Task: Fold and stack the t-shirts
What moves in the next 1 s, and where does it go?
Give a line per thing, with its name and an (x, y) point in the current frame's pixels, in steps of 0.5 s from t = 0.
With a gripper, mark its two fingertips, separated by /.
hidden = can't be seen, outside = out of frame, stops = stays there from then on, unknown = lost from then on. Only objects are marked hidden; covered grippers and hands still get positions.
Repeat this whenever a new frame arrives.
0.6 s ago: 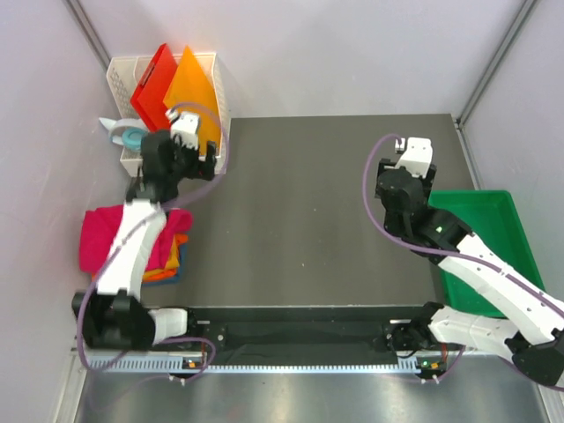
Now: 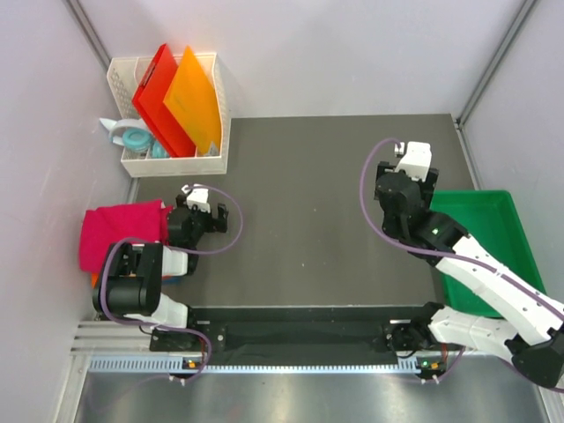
robot's left gripper: (201, 204)/(227, 209) (205, 198)/(231, 206) (228, 169)/(252, 181)
robot's right gripper: (392, 177)/(420, 181) (385, 179)/(413, 182) (376, 182)/(402, 184)

